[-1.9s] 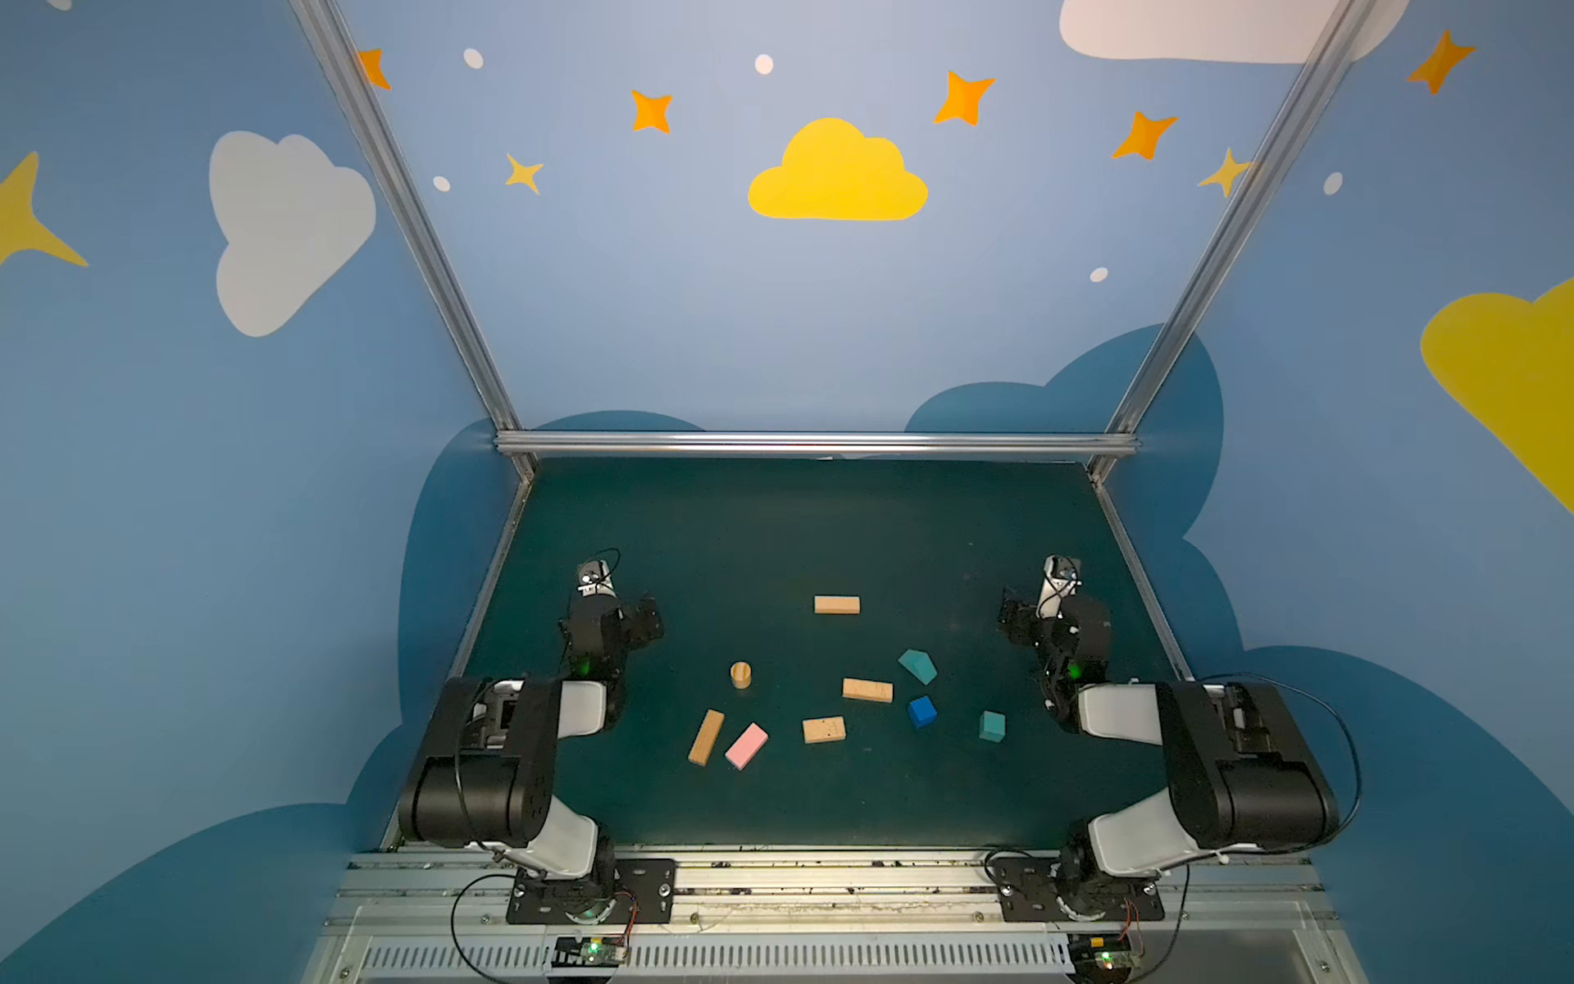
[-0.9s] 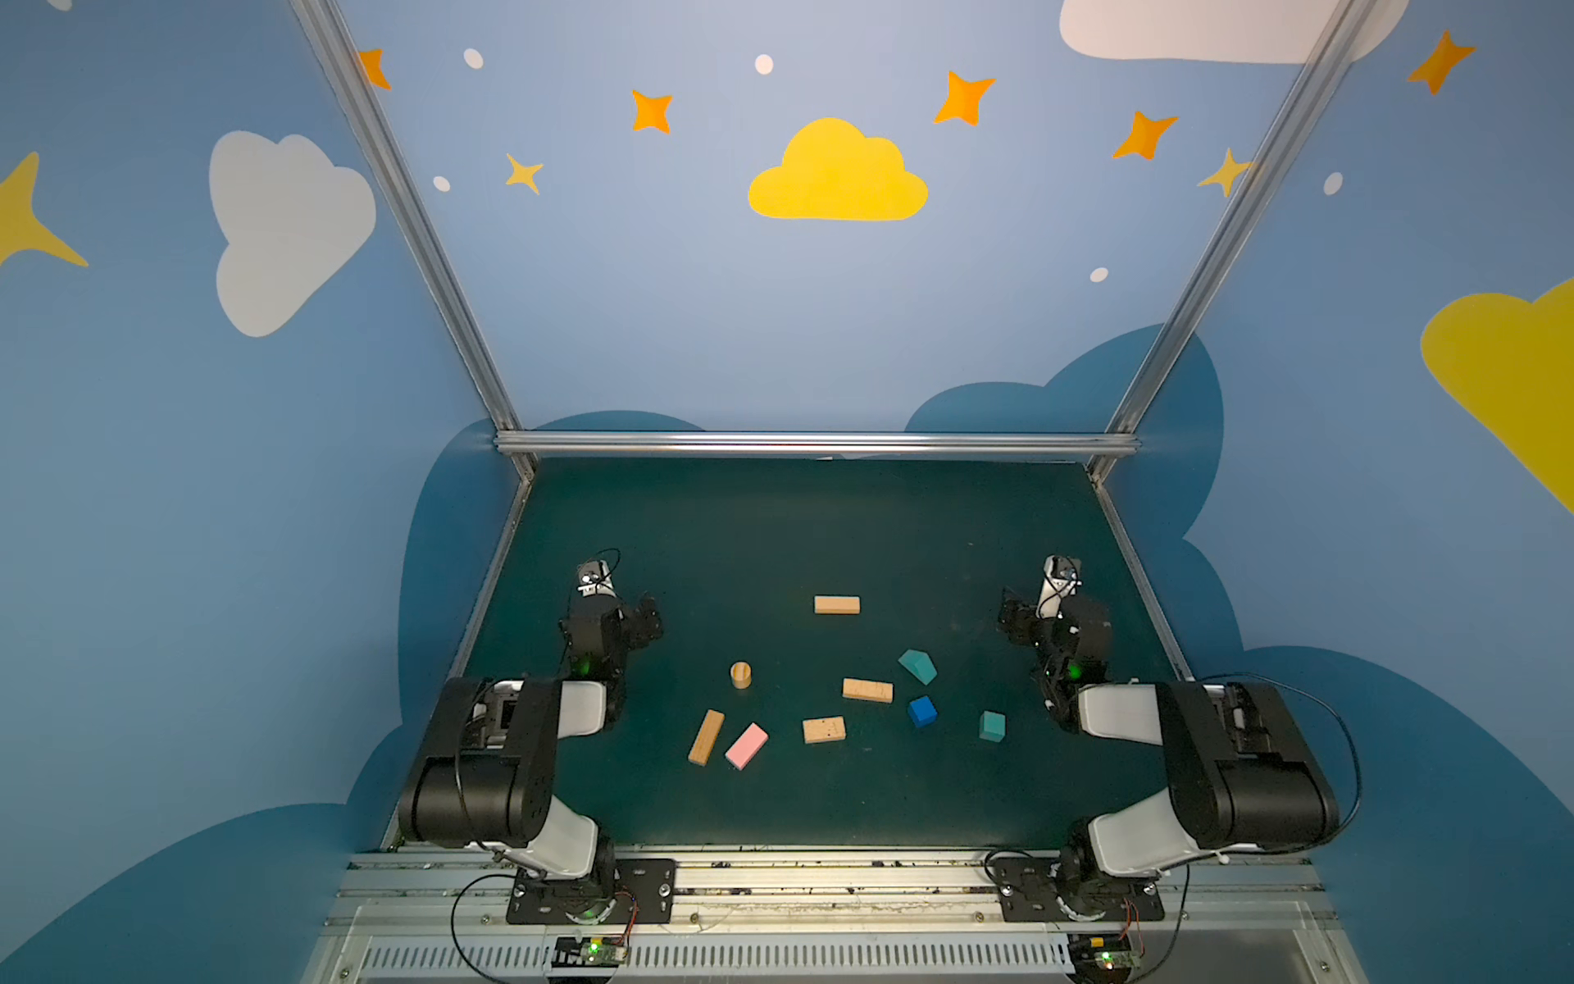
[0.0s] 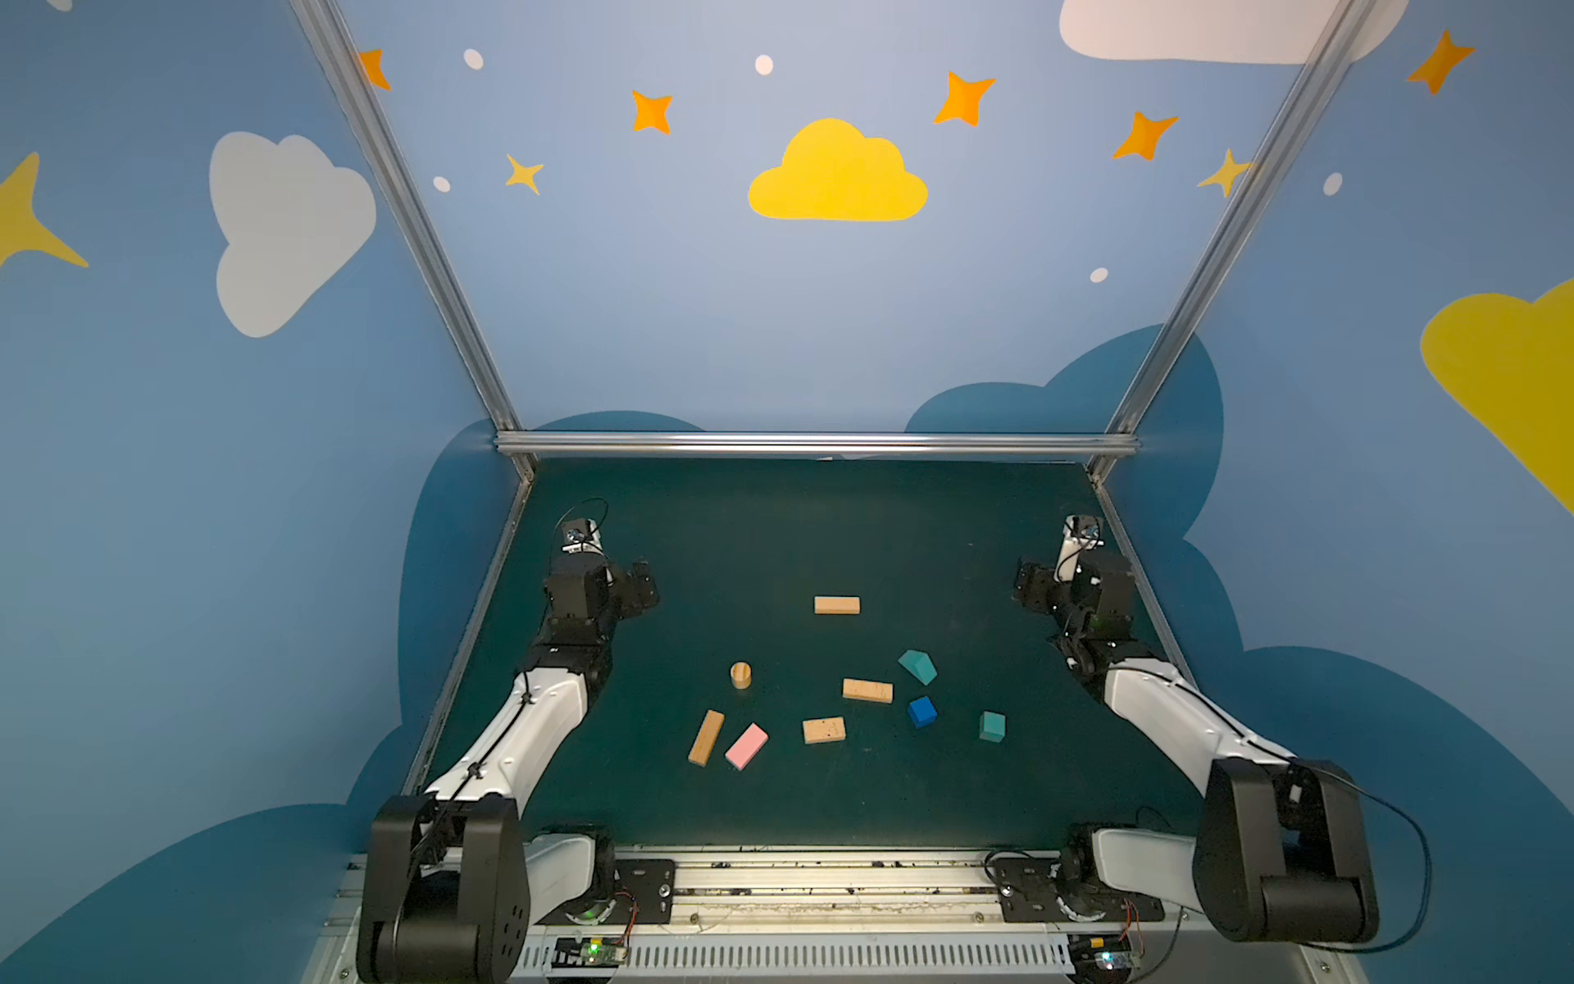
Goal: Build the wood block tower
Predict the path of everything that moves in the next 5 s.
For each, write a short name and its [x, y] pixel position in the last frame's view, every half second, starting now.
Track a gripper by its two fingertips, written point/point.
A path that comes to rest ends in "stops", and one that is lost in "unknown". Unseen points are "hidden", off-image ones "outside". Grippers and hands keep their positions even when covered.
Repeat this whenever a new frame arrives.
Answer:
robot's left gripper: [583, 572]/[644, 564] [634, 561]/[691, 558] [670, 577]/[725, 579] [660, 575]/[718, 576] stops
robot's right gripper: [1023, 559]/[1076, 566] [960, 576]/[1014, 580] [849, 624]/[902, 619] [834, 668]/[889, 667] [841, 680]/[895, 685] [849, 685]/[902, 694] [851, 689]/[897, 697] [857, 683]/[898, 689] [859, 605]/[899, 610] [839, 606]/[878, 609] [824, 626]/[863, 628]

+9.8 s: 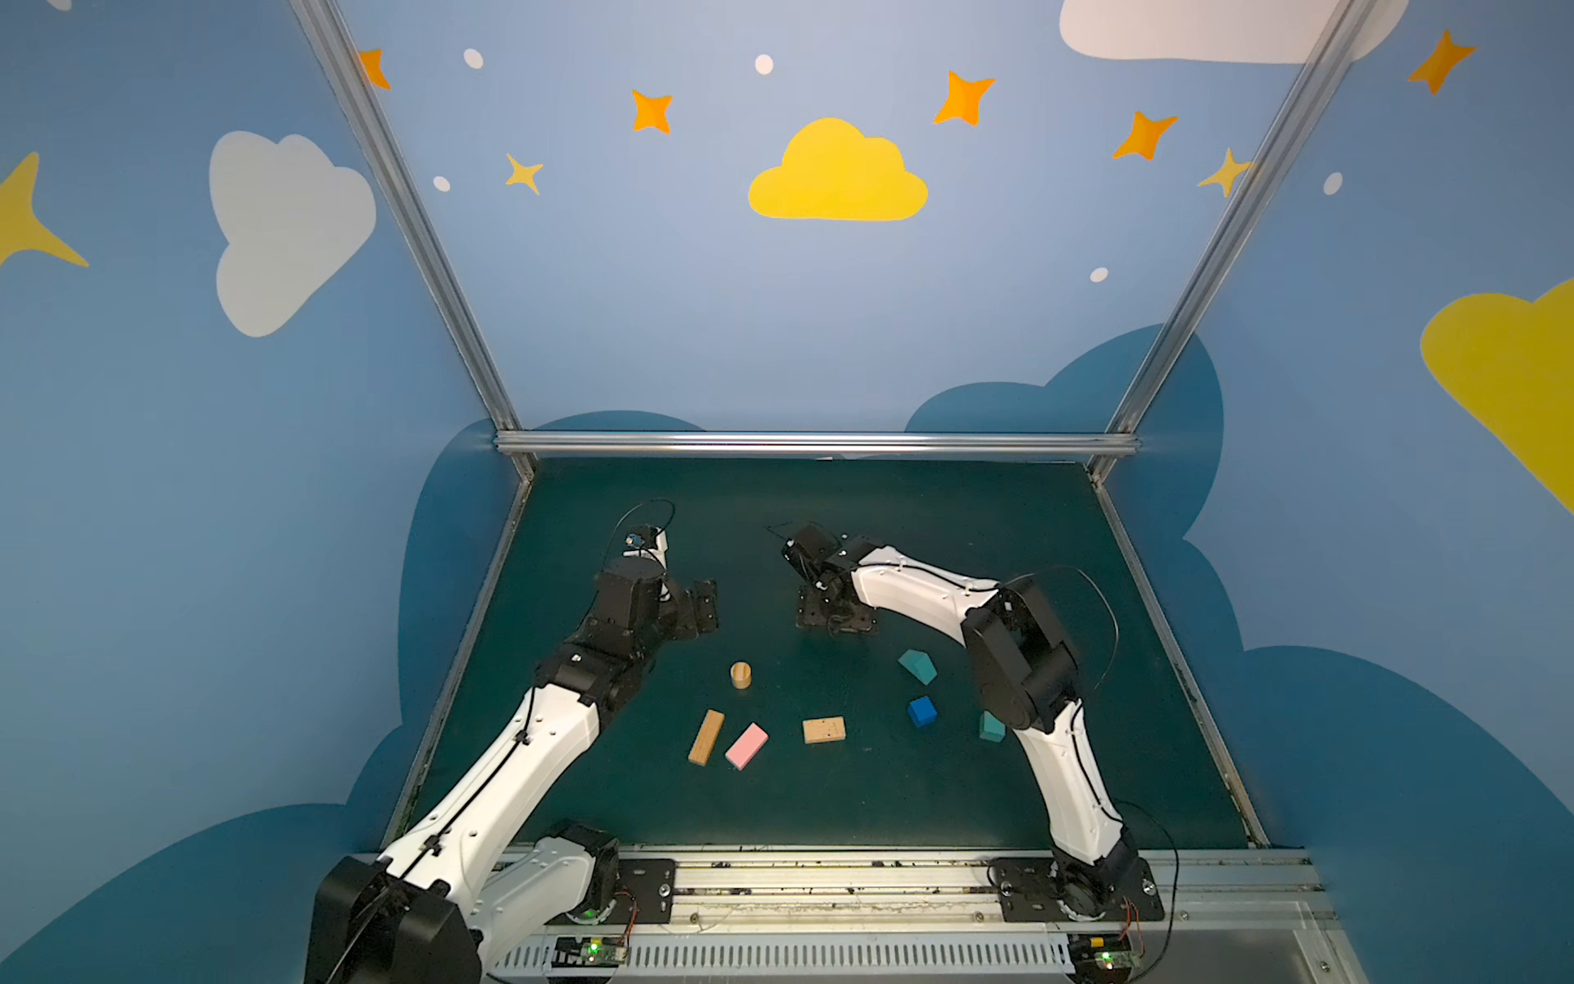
pink block: [745, 745] [745, 745] [745, 745] [745, 745] [745, 745] hidden [746, 746] [751, 751] [753, 753] [757, 740] [793, 645]
robot's left gripper: [655, 587]/[715, 588] [656, 586]/[716, 587] [670, 592]/[729, 597] [744, 648]/[794, 675] [741, 737]/[783, 760] [735, 746]/[775, 768] [733, 737]/[768, 753] [747, 745]/[771, 755] [747, 750]/[770, 758] [753, 748]/[766, 752] [789, 639]/[803, 642]
robot's right gripper: [811, 621]/[858, 625] [814, 631]/[862, 634] [822, 646]/[873, 647] [869, 642]/[920, 644] [898, 656]/[946, 661] [897, 653]/[942, 660] [904, 648]/[949, 658] [905, 651]/[950, 661] [906, 653]/[951, 664] [909, 651]/[954, 662] [920, 652]/[965, 664]

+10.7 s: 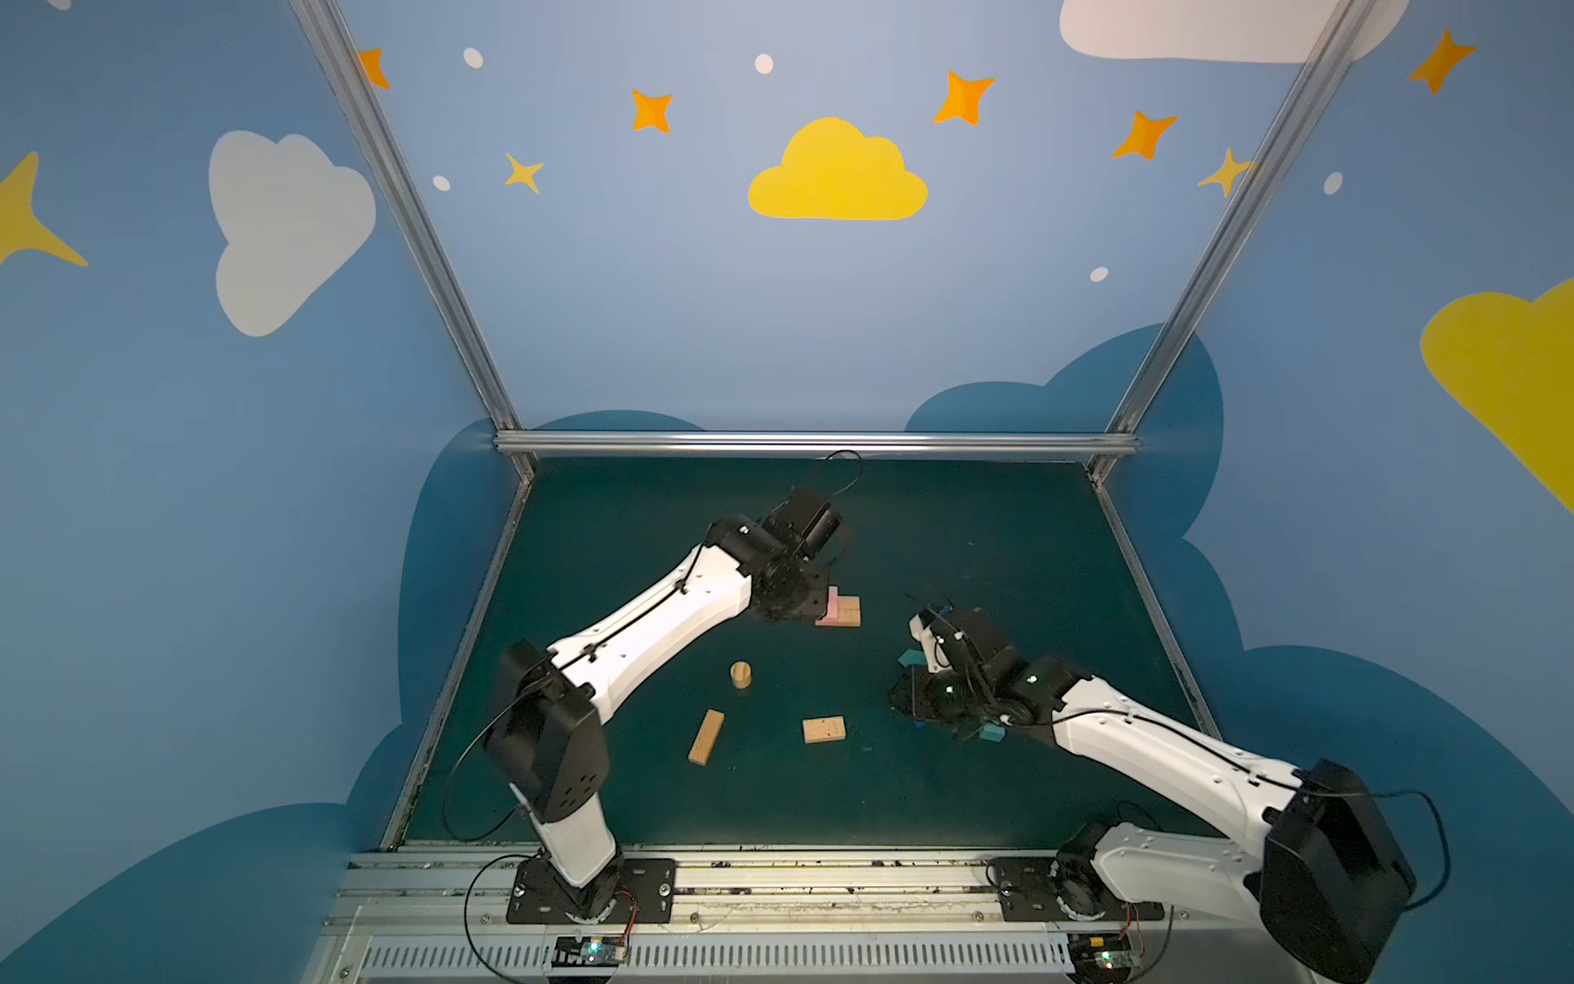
robot's left gripper: [793, 603]/[818, 606] [802, 680]/[803, 680] [806, 705]/[806, 705] [807, 717]/[807, 717] [809, 727]/[809, 727] [808, 735]/[808, 735] [810, 735]/[810, 735] [812, 739]/[812, 739] [787, 694]/[788, 694] [722, 675]/[738, 673] [713, 681]/[733, 678]
robot's right gripper: [889, 697]/[902, 698] [857, 743]/[857, 743] [844, 757]/[844, 757] [842, 755]/[842, 755] [835, 735]/[835, 735] [838, 730]/[838, 730] [840, 725]/[840, 725] [838, 723]/[838, 723] [826, 712]/[835, 711] [800, 733]/[836, 720] [809, 737]/[839, 728]

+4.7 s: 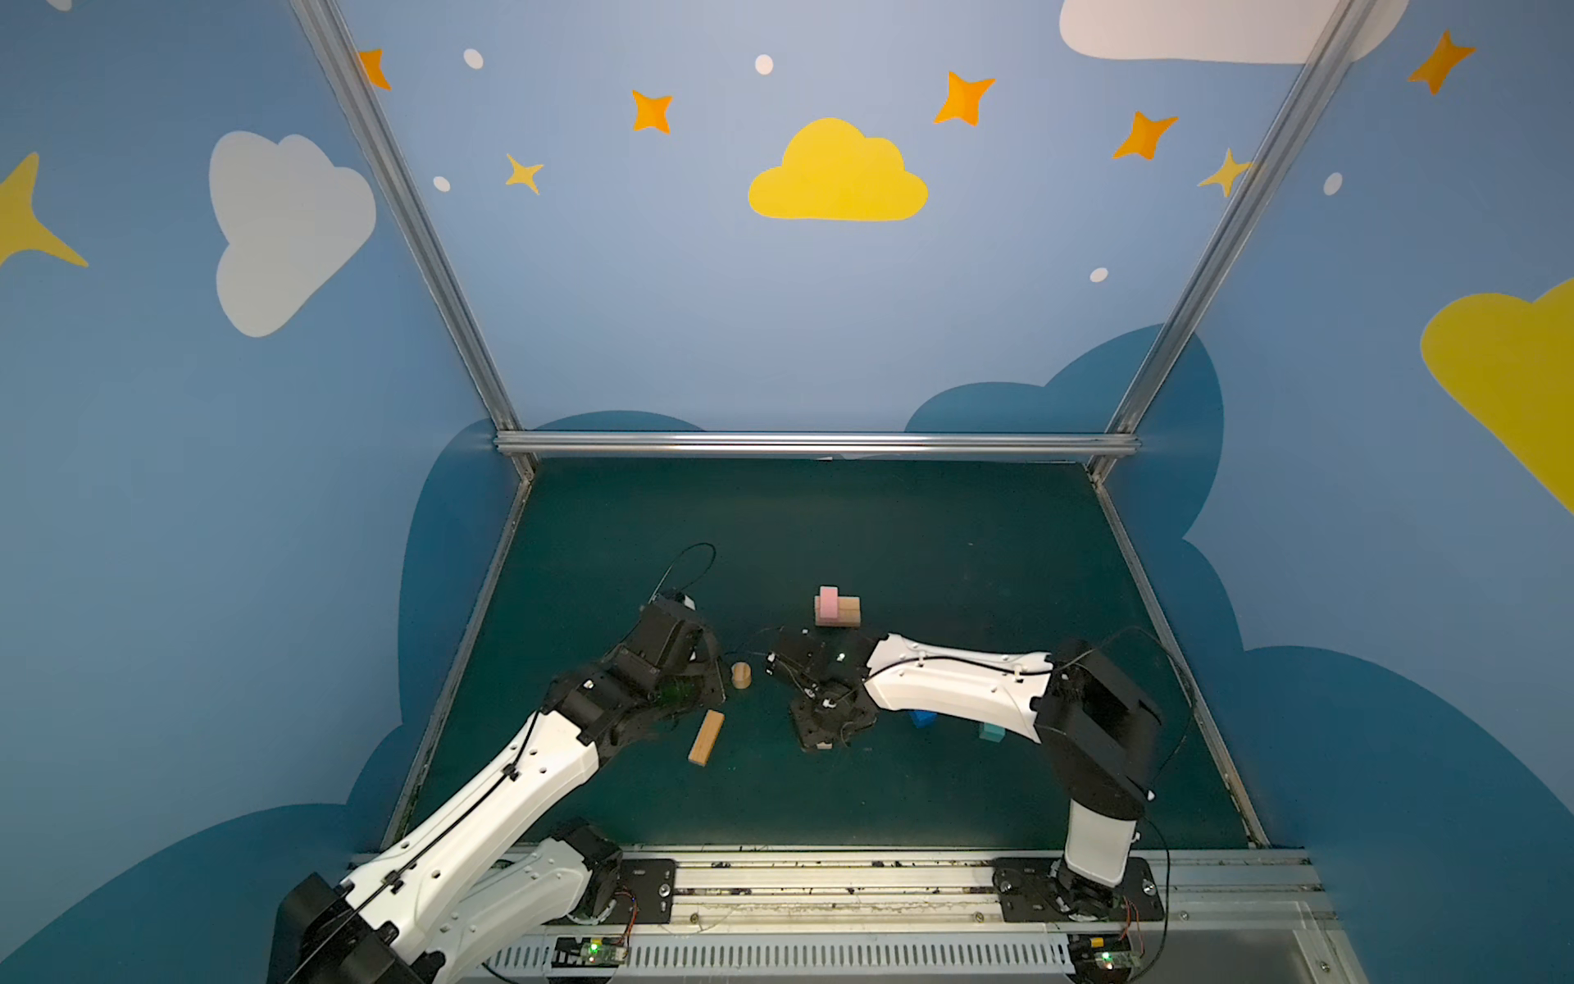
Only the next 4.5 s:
short plain wooden block: [821, 728] hidden [824, 726] [824, 726] [824, 726] [826, 706] [831, 667] hidden hidden hidden
robot's left gripper: [714, 677]/[732, 674] [712, 681]/[732, 677] [710, 681]/[730, 677] [709, 681]/[730, 677] [708, 683]/[728, 679] [708, 683]/[728, 679] [724, 642]/[745, 638] [775, 592]/[795, 589] stops
robot's right gripper: [806, 736]/[840, 723] [814, 733]/[841, 726] [816, 728]/[832, 724] [814, 729]/[831, 725] [815, 730]/[829, 726] [817, 724]/[831, 721] [827, 650]/[841, 649] [843, 602]/[856, 602] stops

